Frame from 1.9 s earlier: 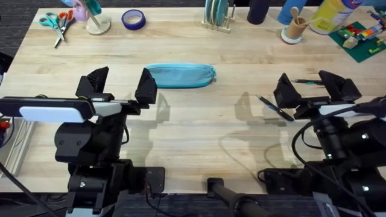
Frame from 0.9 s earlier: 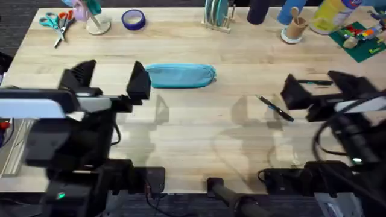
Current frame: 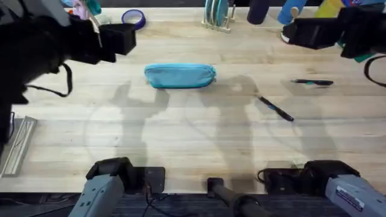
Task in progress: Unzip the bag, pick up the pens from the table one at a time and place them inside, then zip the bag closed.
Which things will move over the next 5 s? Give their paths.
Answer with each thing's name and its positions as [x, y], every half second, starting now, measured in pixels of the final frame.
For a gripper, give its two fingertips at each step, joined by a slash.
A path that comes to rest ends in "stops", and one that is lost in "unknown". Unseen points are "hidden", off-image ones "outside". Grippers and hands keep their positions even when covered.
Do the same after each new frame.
robot's left gripper: [80, 17]/[124, 26] [80, 19]/[117, 32] [95, 16]/[128, 40] [106, 15]/[133, 47] [110, 23]/[135, 52] [131, 40]/[146, 65] [145, 56]/[155, 75] [151, 56]/[160, 76] [156, 66]/[156, 66] stops
robot's right gripper: [287, 27]/[320, 23] [285, 29]/[316, 25] [285, 28]/[316, 24] [287, 21]/[318, 16] [287, 21]/[318, 16] [287, 21]/[319, 16] [283, 23]/[315, 19] [282, 24]/[312, 20] [282, 24]/[312, 20] [282, 24]/[312, 21] [277, 32]/[303, 33]

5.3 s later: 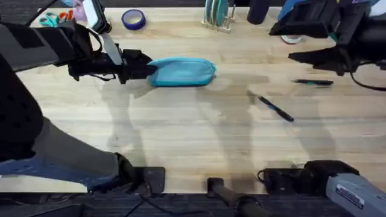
robot's right gripper: [275, 31]/[292, 53] [275, 30]/[290, 57] [246, 49]/[265, 64] [236, 63]/[256, 71] [226, 81]/[236, 60] [230, 85]/[229, 56] [226, 84]/[226, 54] [215, 84]/[215, 60] [212, 79]/[212, 65] [212, 72]/[212, 71] [214, 70]/[214, 70]

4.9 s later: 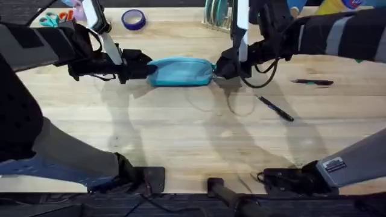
robot's right gripper: [214, 70]/[214, 70] [216, 58]/[216, 58] [216, 56]/[216, 56] [206, 54]/[206, 54] [192, 50]/[192, 50] [178, 54]/[178, 54] [167, 54]/[167, 54] [151, 59]/[151, 59] [153, 70]/[152, 53] [180, 76]/[186, 39] [192, 81]/[208, 51]

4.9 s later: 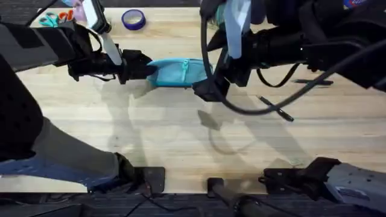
robot's right gripper: [193, 83]/[206, 50] [194, 84]/[218, 69] [195, 84]/[222, 76] [189, 68]/[217, 62] [176, 59]/[203, 66] [170, 64]/[196, 70] [178, 61]/[191, 64] [185, 64]/[185, 64] [180, 56]/[180, 56] [177, 51]/[177, 51] [177, 49]/[177, 49]

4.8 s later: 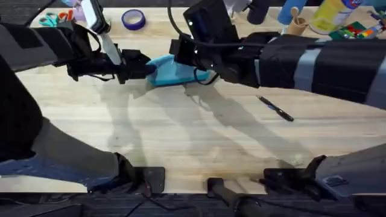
robot's left gripper: [156, 65]/[156, 65] [155, 65]/[155, 65] [155, 65]/[155, 65] [155, 65]/[155, 65] [154, 65]/[154, 65] [154, 65]/[154, 65] [155, 65]/[155, 65] [155, 65]/[155, 65] [150, 55]/[160, 74] [151, 59]/[160, 78] [139, 58]/[152, 84]
robot's right gripper: [177, 50]/[177, 50] [174, 52]/[174, 52] [165, 59]/[165, 59] [152, 61]/[152, 61] [144, 64]/[144, 64] [140, 63]/[147, 64] [129, 60]/[159, 59] [151, 50]/[183, 44] [155, 51]/[187, 44] [155, 52]/[187, 43] [157, 56]/[188, 44]

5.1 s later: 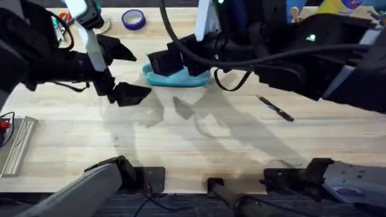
robot's right gripper: [158, 57]/[189, 45] [181, 60]/[209, 51] [184, 55]/[211, 41] [195, 78]/[206, 46] [201, 68]/[203, 60] [211, 67]/[211, 67] [208, 49]/[208, 49] [195, 43]/[195, 43] [188, 44]/[188, 44] [186, 53]/[186, 53] [186, 65]/[186, 65]

